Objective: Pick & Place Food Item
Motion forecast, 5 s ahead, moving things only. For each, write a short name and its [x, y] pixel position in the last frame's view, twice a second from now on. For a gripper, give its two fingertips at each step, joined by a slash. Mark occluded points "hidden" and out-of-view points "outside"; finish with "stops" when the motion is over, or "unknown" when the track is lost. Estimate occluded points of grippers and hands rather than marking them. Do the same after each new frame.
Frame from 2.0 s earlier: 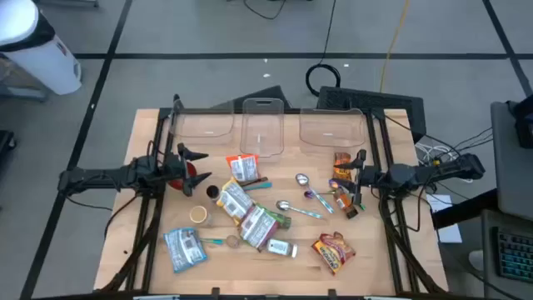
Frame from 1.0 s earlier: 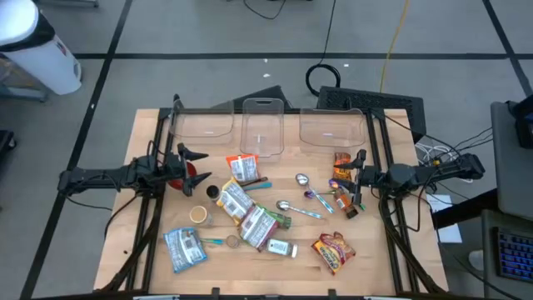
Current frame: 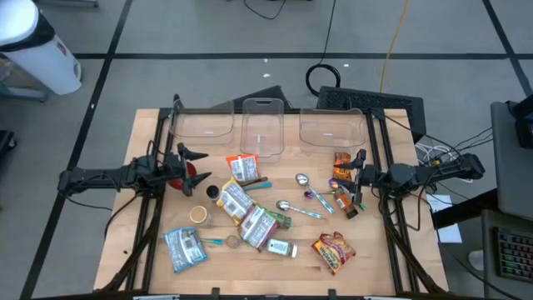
robot's left gripper: [209, 156]/[212, 174] [204, 148]/[205, 163] [201, 142]/[204, 156] [207, 144]/[213, 159] [214, 143]/[221, 161] [223, 147]/[228, 165] [232, 148]/[236, 166] [236, 154]/[239, 170] [239, 153]/[241, 168] [240, 158]/[240, 163] [241, 164]/[241, 164]
robot's right gripper: [331, 181]/[333, 169] [331, 180]/[332, 170] [332, 179]/[332, 171] [334, 176]/[335, 165] [320, 173]/[322, 161] [296, 178]/[299, 160] [285, 184]/[285, 167] [284, 179]/[284, 163] stops

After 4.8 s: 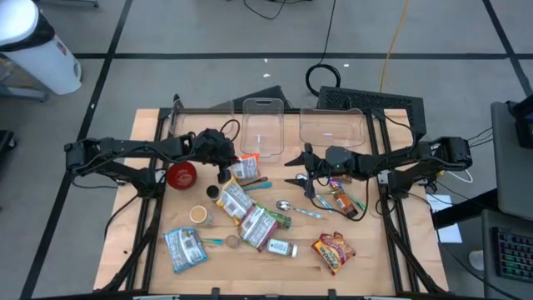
orange and white snack packet: [244, 167] [247, 172] [252, 172] [252, 139] [247, 111] [254, 103] [262, 101] [264, 103] stops
robot's left gripper: [240, 160]/[240, 161] [242, 165]/[242, 166] [246, 162]/[246, 162] [246, 132]/[246, 132] [239, 105]/[239, 105] [248, 98]/[248, 98] [256, 96]/[256, 96] [259, 99]/[259, 99] stops

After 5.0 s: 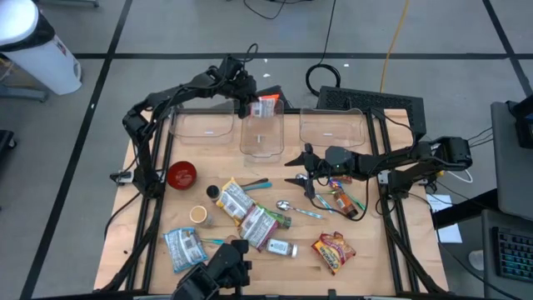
robot's left gripper: [259, 100]/[259, 101] [259, 100]/[259, 101] [260, 103]/[260, 104] [260, 101]/[260, 103] [259, 99]/[260, 104] [257, 96]/[258, 103] [255, 92]/[257, 99] [251, 84]/[253, 91] [253, 88]/[254, 95] [263, 114]/[263, 122] [255, 119]/[255, 128]

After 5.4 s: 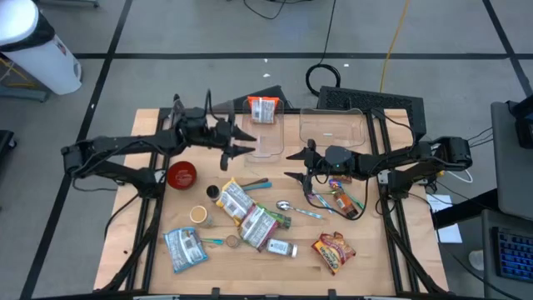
robot's left gripper: [257, 141]/[256, 150] [258, 149]/[257, 159] [259, 157]/[256, 166] [248, 163]/[245, 172] [234, 161]/[232, 170] [231, 157]/[231, 167] [233, 159]/[232, 169] [229, 156]/[230, 164] [224, 158]/[224, 169] [222, 167]/[221, 182] [218, 182]/[218, 196]
robot's right gripper: [284, 172]/[286, 158] [284, 172]/[286, 158] [284, 172]/[286, 158] [284, 172]/[286, 158] [284, 172]/[286, 158] [284, 171]/[285, 158] [283, 171]/[285, 157] [283, 171]/[285, 157] [284, 178]/[284, 165] [285, 190]/[283, 172] [286, 195]/[282, 178]

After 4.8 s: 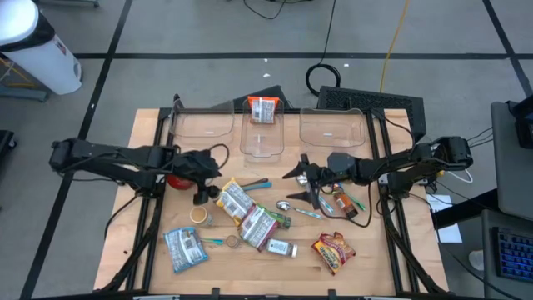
small jar with black lid: [214, 194] [214, 194] [214, 194] [216, 191] [215, 175] [212, 150] [210, 132] [216, 109] [220, 104] [219, 108] [221, 117]
robot's left gripper: [222, 176]/[221, 191] [218, 185]/[217, 199] [218, 186]/[217, 200] [217, 182]/[217, 194] [216, 168]/[215, 180] [210, 140]/[211, 152] [206, 121]/[208, 133] [214, 99]/[217, 110] [214, 92]/[218, 101] [215, 97]/[219, 106] [219, 108]/[223, 117]

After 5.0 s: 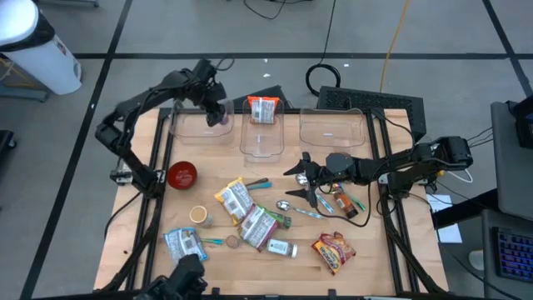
robot's left gripper: [219, 108]/[223, 117] [223, 114]/[226, 123] [224, 116]/[227, 124] [224, 121]/[227, 129] [223, 121]/[227, 130] [222, 122]/[226, 132] [223, 120]/[227, 130] [222, 114]/[226, 125] [230, 110]/[232, 121] [250, 123]/[249, 135] [252, 143]/[253, 157]

